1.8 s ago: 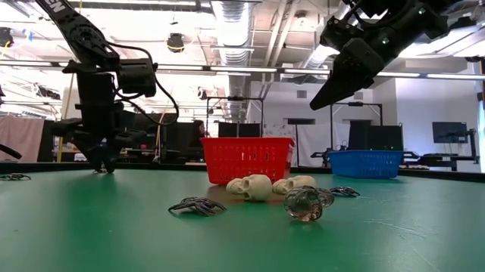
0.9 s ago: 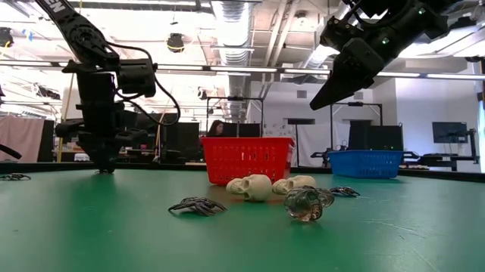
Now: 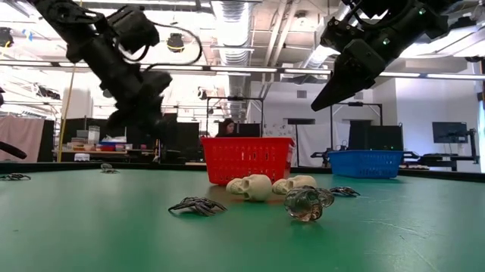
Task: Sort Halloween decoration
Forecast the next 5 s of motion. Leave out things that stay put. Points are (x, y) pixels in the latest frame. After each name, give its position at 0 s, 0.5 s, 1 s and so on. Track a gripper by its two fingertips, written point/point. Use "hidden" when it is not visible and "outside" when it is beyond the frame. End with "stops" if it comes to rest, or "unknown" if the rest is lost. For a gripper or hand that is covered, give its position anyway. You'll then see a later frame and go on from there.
dark skeleton hand: (111, 172) (111, 172) (111, 172) (111, 172) (113, 172) (114, 172) (135, 172) stops
robot's left gripper: (165, 139)/(168, 137) (114, 155)/(124, 156) (109, 166)/(121, 167) (110, 169)/(122, 170) (112, 170)/(119, 171) (117, 170)/(123, 170) (173, 139)/(177, 135) (135, 163)/(142, 162) (132, 169)/(139, 168) (130, 179)/(136, 181) (126, 183)/(130, 184)

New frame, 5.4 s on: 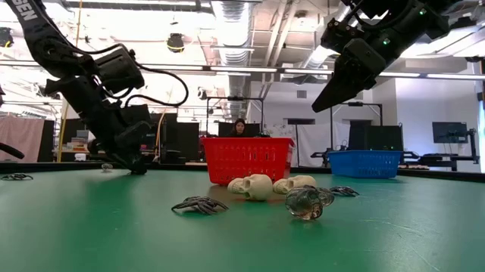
dark skeleton hand: (137, 173) (147, 174) (152, 175) (152, 175) (152, 175) (153, 175) (149, 176) (133, 177) stops
robot's left gripper: (129, 180)/(132, 180) (170, 145)/(172, 143) (163, 150)/(163, 150) (158, 171)/(153, 176) (149, 183)/(146, 186) (147, 184)/(146, 186) (161, 170)/(160, 170) (161, 140)/(162, 138) (142, 150)/(145, 143) (139, 171)/(142, 173) (134, 182)/(136, 184)

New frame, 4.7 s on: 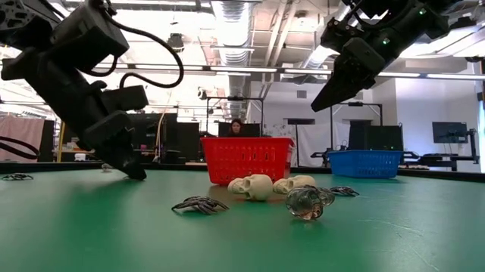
dark skeleton hand: (133, 177) (136, 177) (146, 178) (157, 178) (157, 179) (158, 179) (158, 179) (155, 179) (155, 179) (163, 179) (177, 179)
robot's left gripper: (136, 178)/(140, 182) (131, 183)/(133, 185) (140, 179)/(142, 180) (175, 125)/(176, 123) (164, 159)/(163, 160) (158, 182)/(158, 186) (154, 186)/(154, 188) (174, 145)/(175, 145) (166, 150)/(166, 149) (153, 187)/(155, 190) (150, 186)/(150, 186)

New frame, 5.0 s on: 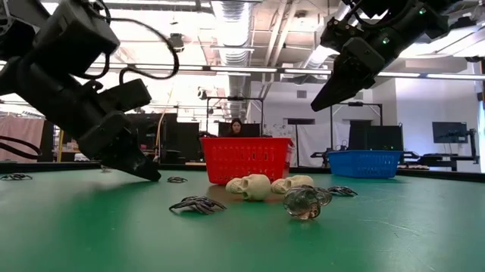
robot's left gripper: (150, 186)/(150, 186) (182, 156)/(181, 161) (182, 176)/(180, 182) (174, 197)/(172, 201) (172, 198)/(171, 200) (188, 146)/(188, 147) (224, 89)/(225, 87) (205, 114)/(206, 112) (181, 151)/(182, 151) (182, 179)/(182, 182) (179, 185)/(178, 187)

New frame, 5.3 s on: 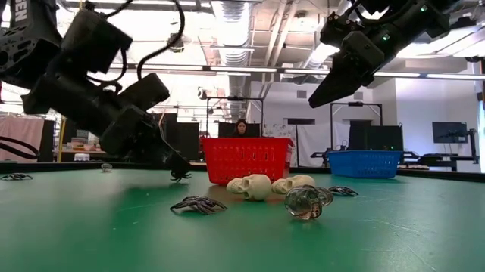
dark skeleton hand: (180, 176) (213, 124) hidden hidden hidden hidden hidden hidden hidden hidden hidden
robot's left gripper: (188, 171)/(188, 172) (211, 83)/(211, 83) (261, 101)/(262, 100) (239, 82)/(244, 80) (179, 69)/(180, 66) (175, 58)/(176, 56) (171, 52)/(172, 51) (165, 54)/(166, 53) (160, 58)/(161, 57) (159, 66)/(159, 65) (150, 76)/(150, 74)
robot's right gripper: (310, 101)/(311, 106) (310, 102)/(311, 106) (311, 103)/(312, 107) (297, 106)/(304, 109) (265, 151)/(274, 150) (258, 167)/(268, 167) (259, 176)/(268, 176) (262, 168)/(266, 168) (212, 99)/(215, 100) outside outside

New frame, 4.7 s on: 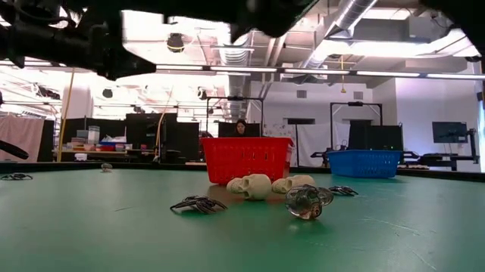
robot's left gripper: (156, 67)/(156, 66) (148, 75)/(148, 74) (148, 77)/(147, 75) (149, 109)/(151, 109) (122, 143)/(125, 145) (107, 157)/(109, 159) (101, 169)/(103, 170) (105, 171)/(107, 172) (118, 169)/(120, 168) (110, 169)/(111, 169) (110, 169)/(112, 169)
robot's right gripper: outside outside outside (254, 47)/(249, 58) (289, 83)/(286, 88) (302, 83)/(299, 87) stops

